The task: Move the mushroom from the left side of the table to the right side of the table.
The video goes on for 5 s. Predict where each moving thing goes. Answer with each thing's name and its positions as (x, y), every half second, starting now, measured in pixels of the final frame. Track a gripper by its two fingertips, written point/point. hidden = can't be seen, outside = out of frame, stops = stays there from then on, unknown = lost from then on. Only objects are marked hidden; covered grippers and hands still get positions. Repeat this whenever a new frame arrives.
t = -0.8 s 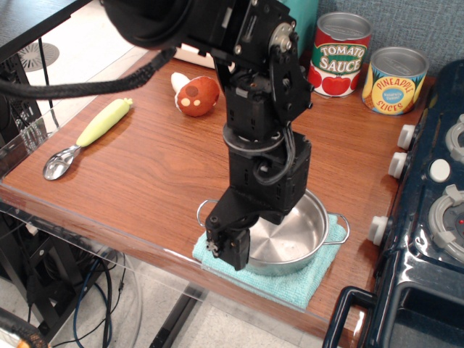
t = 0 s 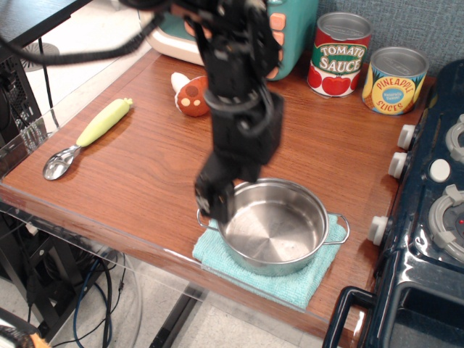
plush mushroom: (196, 95) (196, 95) (196, 95) (196, 93) (198, 86) (201, 88) (217, 94) (245, 101) (326, 109) (363, 120) (355, 120)
black robot gripper: (223, 221)/(249, 184) (200, 158)/(216, 121) (193, 126)/(204, 91) (196, 113)/(203, 83) (200, 100)/(204, 85) (206, 98)/(208, 89) (225, 100)/(227, 91) (257, 106)/(258, 96) (341, 118)/(341, 108) (380, 132)/(378, 119) (373, 135)/(375, 113)

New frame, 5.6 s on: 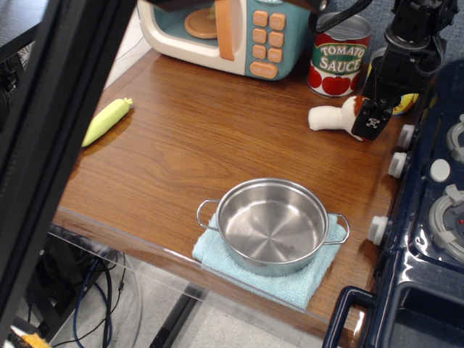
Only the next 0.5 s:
black robot gripper: (365, 138)/(372, 106) (357, 117)/(366, 85)

